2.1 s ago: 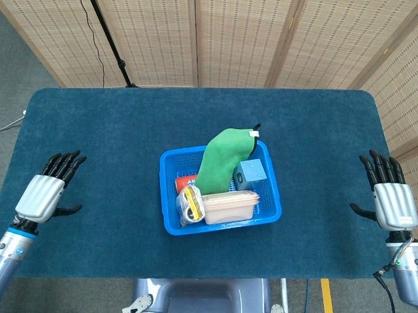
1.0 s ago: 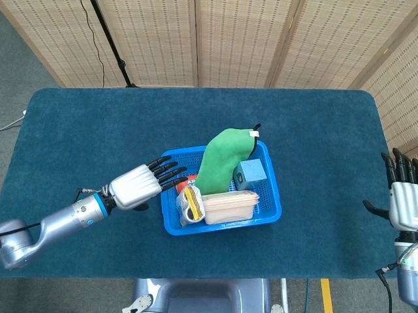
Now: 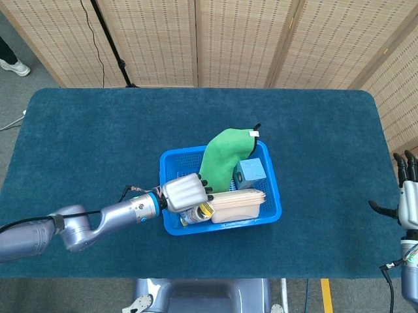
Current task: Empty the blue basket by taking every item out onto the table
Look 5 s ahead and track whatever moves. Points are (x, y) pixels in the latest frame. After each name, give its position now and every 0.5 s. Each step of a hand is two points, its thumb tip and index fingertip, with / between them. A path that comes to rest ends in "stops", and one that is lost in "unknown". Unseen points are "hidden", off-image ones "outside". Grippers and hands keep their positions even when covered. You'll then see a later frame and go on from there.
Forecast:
white and yellow wipes pack: (196, 212) (199, 171) (161, 118) (142, 127) (159, 123) stops
stack of beige food containers: (234, 205) (238, 205) (239, 205) (239, 205) (239, 205) (239, 205) (239, 205) (239, 205) (237, 204) (242, 185) (250, 156)
left robot hand: (195, 209)/(212, 198) (190, 169)/(206, 154) (147, 119)/(159, 97) (127, 123)/(138, 96) (107, 136)/(117, 91) (69, 170)/(60, 123) (67, 179)/(57, 133) (61, 180)/(50, 132) (61, 179)/(49, 132) (63, 180)/(51, 132) (65, 181)/(54, 134)
right robot hand: (370, 202)/(394, 154) (368, 202)/(393, 154) (364, 203)/(385, 155) (358, 202)/(377, 154) (345, 200)/(355, 151) (308, 204)/(294, 156) (285, 212)/(263, 168) (263, 213)/(238, 173) (248, 207)/(233, 185) (249, 187)/(240, 172) (262, 160)/(254, 143)

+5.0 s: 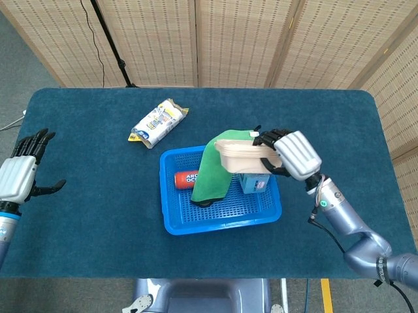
stack of beige food containers: (250, 156) (317, 114) (317, 145) (325, 146) stops
green cloth: (221, 162) (221, 162) (221, 162) (221, 162) (221, 162) (221, 162) (222, 167) (224, 156) (250, 123) (278, 108) (270, 132)
small light blue box: (253, 180) (244, 194) (244, 194) (244, 194) (244, 194) (244, 194) (244, 196) (243, 201) stops
left robot hand: (65, 181)/(54, 134) (67, 181)/(57, 134) (70, 183)/(62, 136) (70, 184)/(63, 136) (71, 185)/(65, 137) (70, 183)/(63, 136) (71, 183)/(64, 136) (71, 184)/(65, 136) (72, 185)/(66, 137) (74, 186)/(69, 139) (76, 186)/(72, 139)
right robot hand: (262, 160)/(254, 143) (324, 119)/(320, 102) (328, 143)/(323, 108) (278, 158)/(266, 116) (241, 160)/(227, 119) (230, 164)/(218, 135) (227, 149)/(221, 142) (230, 135)/(225, 128) (258, 105)/(254, 96) (287, 89)/(285, 71) (267, 121)/(261, 90)

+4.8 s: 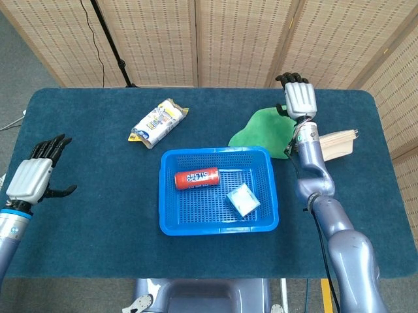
small light blue box: (243, 201) (243, 201) (243, 201) (243, 201) (243, 201) (243, 201) (239, 194) (250, 165) (292, 171) (296, 175) (289, 176)
left robot hand: (76, 186)/(71, 139) (77, 186)/(73, 140) (77, 187)/(74, 140) (77, 188)/(74, 141) (78, 189)/(75, 141) (78, 189)/(76, 142) (78, 190)/(76, 142) stops
right robot hand: (278, 105)/(276, 79) (252, 145)/(239, 107) (241, 183)/(216, 143) (251, 209)/(217, 179) (259, 212)/(224, 183) (260, 214)/(227, 185) (252, 205)/(231, 179) (261, 179)/(244, 149) (299, 186)/(288, 154) (311, 188)/(297, 149) (281, 189)/(261, 147)

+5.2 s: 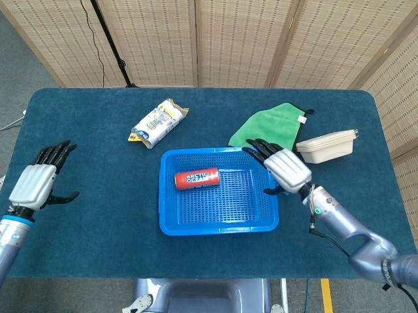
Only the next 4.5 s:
red Arctic Ocean can: (197, 179) (197, 179) (197, 179) (197, 179) (197, 179) (196, 186) (198, 181) (220, 165) (295, 150) (325, 182)
right robot hand: (265, 190)/(243, 149) (233, 193)/(213, 161) (219, 195)/(201, 167) (216, 195)/(198, 168) (214, 194)/(197, 169) (212, 196)/(196, 172) (210, 190)/(198, 170) (232, 178)/(221, 154) (308, 170)/(300, 140) (333, 198)/(331, 173)

